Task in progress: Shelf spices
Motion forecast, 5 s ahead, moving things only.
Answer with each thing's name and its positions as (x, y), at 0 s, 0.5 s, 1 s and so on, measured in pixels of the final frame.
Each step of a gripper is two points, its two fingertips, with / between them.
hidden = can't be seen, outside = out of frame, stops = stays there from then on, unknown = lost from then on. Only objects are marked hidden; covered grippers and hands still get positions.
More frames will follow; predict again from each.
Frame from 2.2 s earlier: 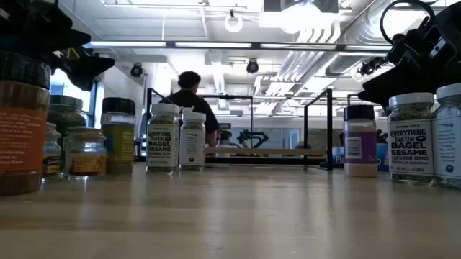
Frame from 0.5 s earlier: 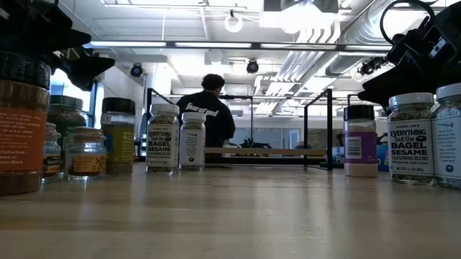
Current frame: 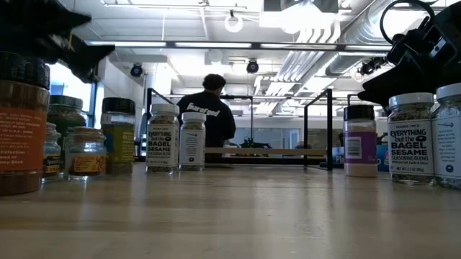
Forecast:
white-capped bagel seasoning jar: (163, 140) (163, 140) (163, 140) (163, 140) (163, 140) (163, 140) (160, 129) (199, 67) (203, 88) (197, 124) hidden
robot's left gripper: (115, 43)/(91, 15) outside outside (174, 53)/(164, 35) (173, 100)/(168, 96) (166, 124)/(158, 123) (161, 121)/(156, 119) (202, 42)/(201, 33) (199, 93)/(199, 93) (193, 116)/(192, 116) (191, 117)/(190, 117)

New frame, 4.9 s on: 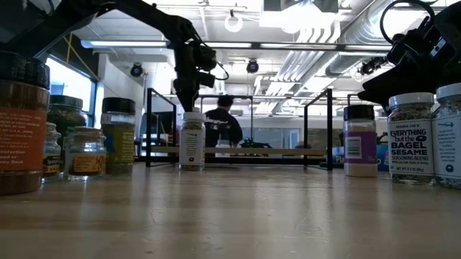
robot's left gripper: (191, 117)/(189, 116) (190, 121)/(188, 121) (190, 121)/(188, 121) (189, 122)/(188, 122) (189, 120)/(188, 120) (186, 109)/(185, 109) (181, 83)/(181, 86) (204, 41)/(201, 38) (189, 90)/(200, 87) (184, 97)/(207, 93) (184, 116)/(211, 116)

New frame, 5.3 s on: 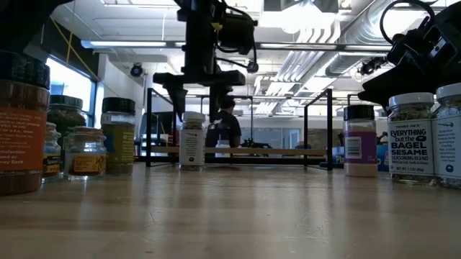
white-capped bagel seasoning jar: (192, 142) (192, 142) (191, 141) (192, 138) (196, 126) (192, 91) (188, 105) (184, 127) stops
robot's left gripper: (182, 121)/(209, 123) (184, 122)/(208, 123) (180, 123)/(202, 125) (184, 124)/(202, 125) (192, 108)/(205, 106) (195, 79)/(198, 75) (195, 89)/(189, 88) (190, 114)/(184, 113) stops

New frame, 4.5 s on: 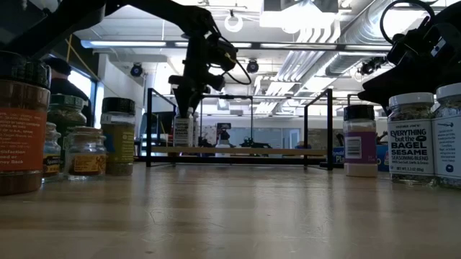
robot's left gripper: (190, 116)/(183, 117) (192, 114)/(185, 116) (192, 114)/(185, 116) (194, 114)/(188, 116) (197, 113)/(191, 116) (205, 84)/(200, 88) (184, 94)/(184, 95) (185, 107)/(185, 108) (188, 107)/(187, 108) (191, 107)/(190, 107) (192, 96)/(191, 96)

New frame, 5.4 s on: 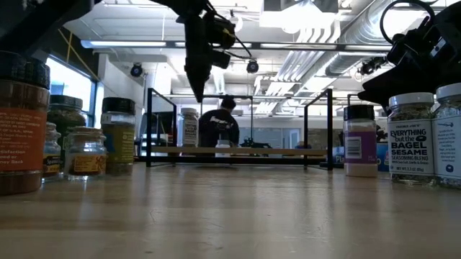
robot's left gripper: (200, 102)/(200, 102) (195, 123)/(194, 123) (197, 126)/(197, 126) (199, 121)/(199, 121) (183, 129)/(183, 129) (179, 127)/(179, 127) (176, 122)/(176, 122) (178, 123)/(178, 123) (193, 77)/(193, 77) (176, 87)/(185, 87) (178, 107)/(192, 108)

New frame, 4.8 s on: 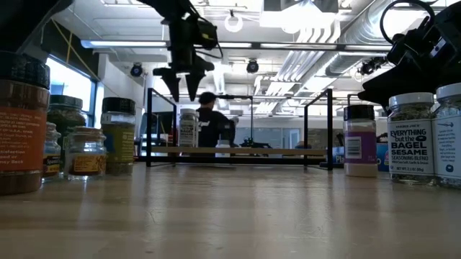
robot's left gripper: (177, 102)/(191, 101) (181, 108)/(196, 109) (181, 108)/(194, 110) (179, 111)/(192, 113) (182, 112)/(194, 114) (185, 111)/(197, 113) (184, 110)/(194, 113) (185, 108)/(195, 113) (196, 90)/(205, 93) (191, 120)/(192, 122) (197, 129)/(197, 129)

